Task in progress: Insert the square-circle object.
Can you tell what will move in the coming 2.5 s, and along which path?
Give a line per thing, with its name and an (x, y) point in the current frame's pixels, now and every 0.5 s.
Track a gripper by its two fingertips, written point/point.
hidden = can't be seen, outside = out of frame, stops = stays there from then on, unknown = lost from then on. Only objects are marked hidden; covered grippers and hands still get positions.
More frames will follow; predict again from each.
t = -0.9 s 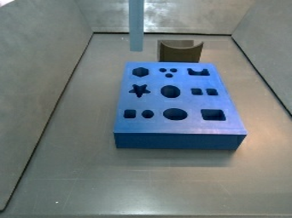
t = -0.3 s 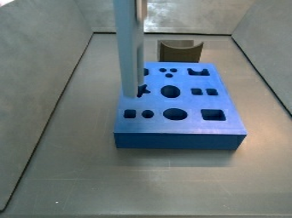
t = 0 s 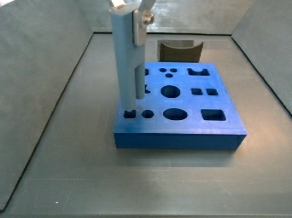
light blue square-circle peg: (130, 55) (128, 71) (129, 71) (137, 72) (138, 73) (131, 73)
robot gripper: (141, 44)/(121, 39) (136, 65)/(122, 59) (132, 65)/(127, 59) (139, 67)/(137, 61) (137, 68)/(138, 62) (129, 69)/(132, 62)

